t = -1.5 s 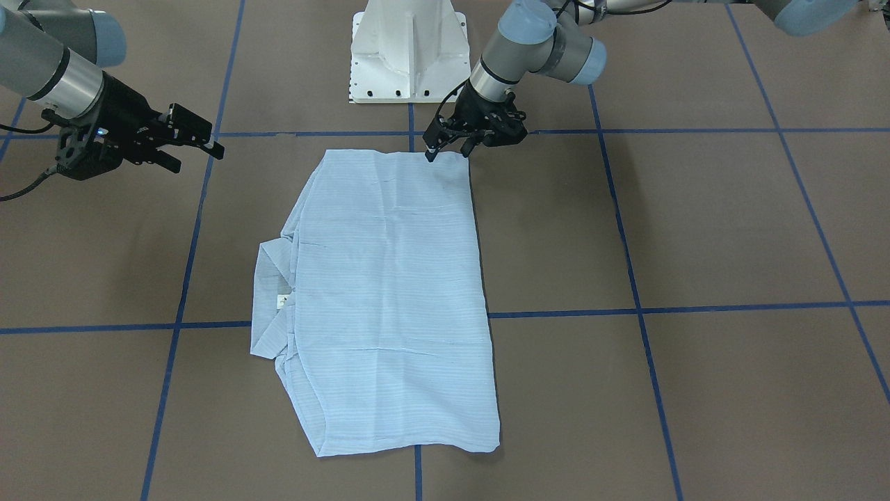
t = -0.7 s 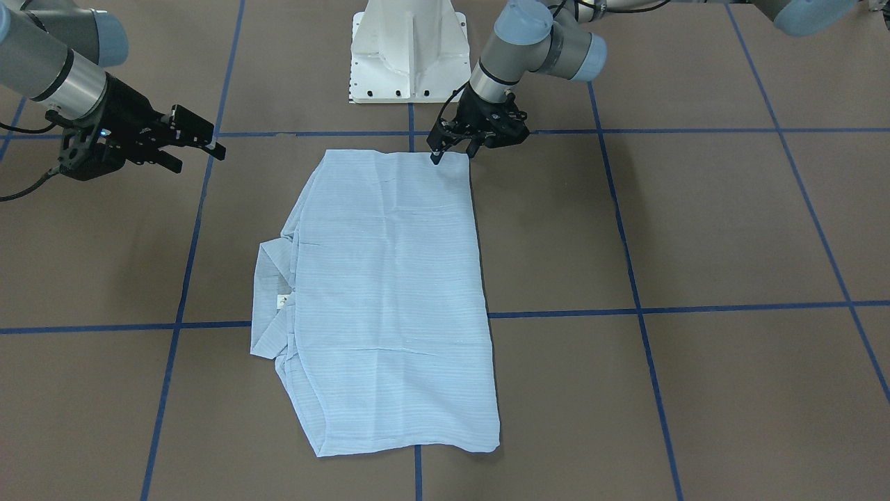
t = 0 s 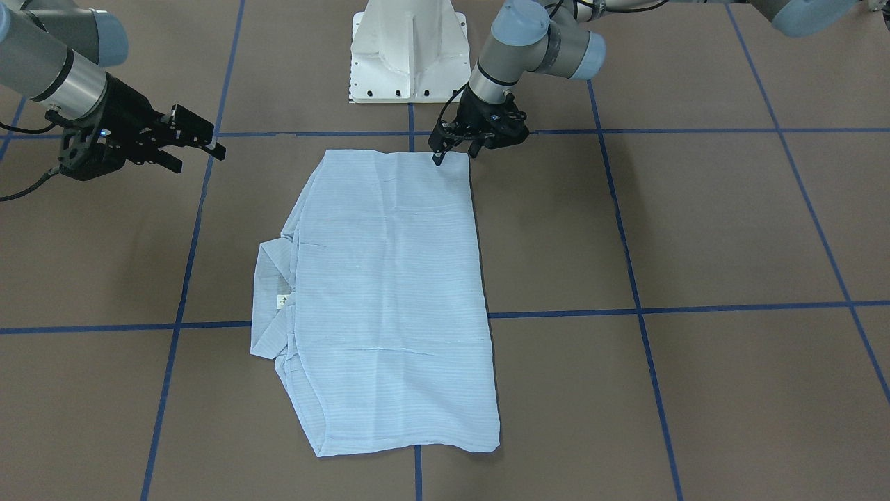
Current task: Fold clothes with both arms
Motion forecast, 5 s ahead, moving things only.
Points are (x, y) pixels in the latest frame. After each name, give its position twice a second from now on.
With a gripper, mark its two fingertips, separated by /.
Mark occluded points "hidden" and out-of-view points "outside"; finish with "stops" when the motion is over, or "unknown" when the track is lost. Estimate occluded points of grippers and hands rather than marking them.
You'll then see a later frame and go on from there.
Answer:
robot's left gripper: (469, 157)/(436, 163) (465, 157)/(436, 162) (461, 157)/(437, 161) (461, 158)/(439, 163) (462, 159)/(440, 164) (453, 162)/(447, 163) (446, 157)/(445, 157) stops
robot's right gripper: (224, 157)/(183, 169) (222, 156)/(182, 168) (221, 156)/(181, 168) (220, 156)/(180, 168) (220, 156)/(180, 168) (220, 156)/(180, 168) (222, 157)/(182, 168) (272, 151)/(232, 155) (322, 153)/(278, 147) (354, 152)/(314, 139) (362, 162)/(326, 146)

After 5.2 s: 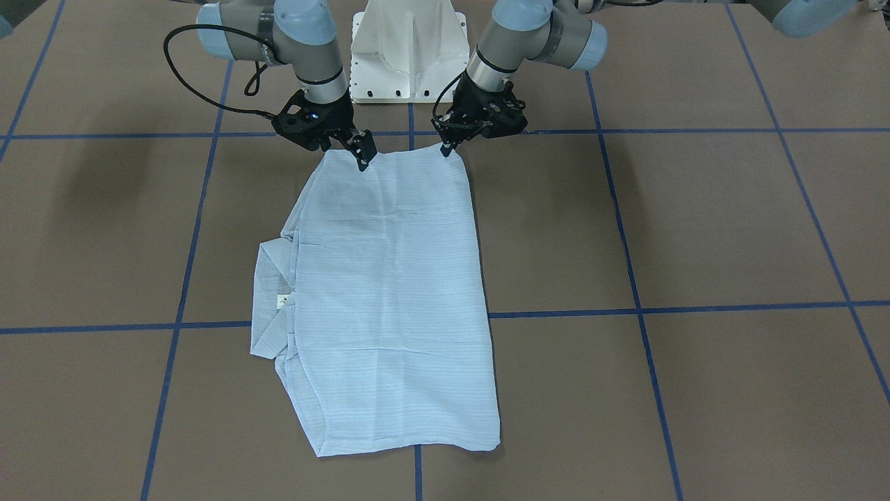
light blue shirt: (385, 302) (385, 302) (385, 302) (385, 302) (385, 302) (385, 299) (385, 295) (392, 247) (398, 206) (402, 190) (404, 212)
robot's left gripper: (445, 155)/(444, 155) (445, 155)/(444, 155) (445, 155)/(444, 155) (445, 156)/(445, 156) (446, 157)/(445, 157) (446, 158)/(446, 158) (444, 146)/(444, 146) (445, 104)/(445, 104) (449, 51)/(448, 52) (453, 43)/(452, 43) (465, 110)/(464, 110)
robot's right gripper: (363, 168)/(328, 150) (363, 173)/(329, 154) (358, 172)/(325, 152) (356, 170)/(328, 153) (351, 163)/(341, 157) (347, 159)/(346, 159) (348, 143)/(348, 143) (349, 112)/(349, 112) (350, 61)/(350, 60) (344, 76)/(343, 76) (340, 137)/(339, 137)

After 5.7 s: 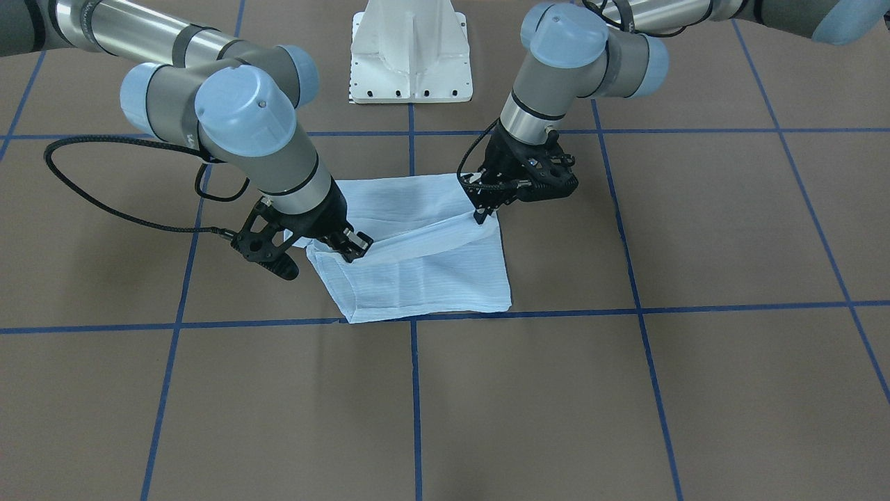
robot's left gripper: (479, 220)/(478, 220) (479, 258)/(478, 258) (487, 273)/(487, 273) (494, 292)/(493, 292) (509, 295)/(487, 300) (566, 295)/(524, 305) (672, 259)/(626, 262) (842, 216)/(785, 212) outside outside outside
robot's right gripper: (351, 257)/(350, 256) (359, 302)/(358, 302) (366, 313)/(365, 313) (372, 312)/(368, 310) (393, 323)/(353, 304) (378, 329)/(328, 311) (223, 325)/(161, 318) (2, 301)/outside outside outside outside

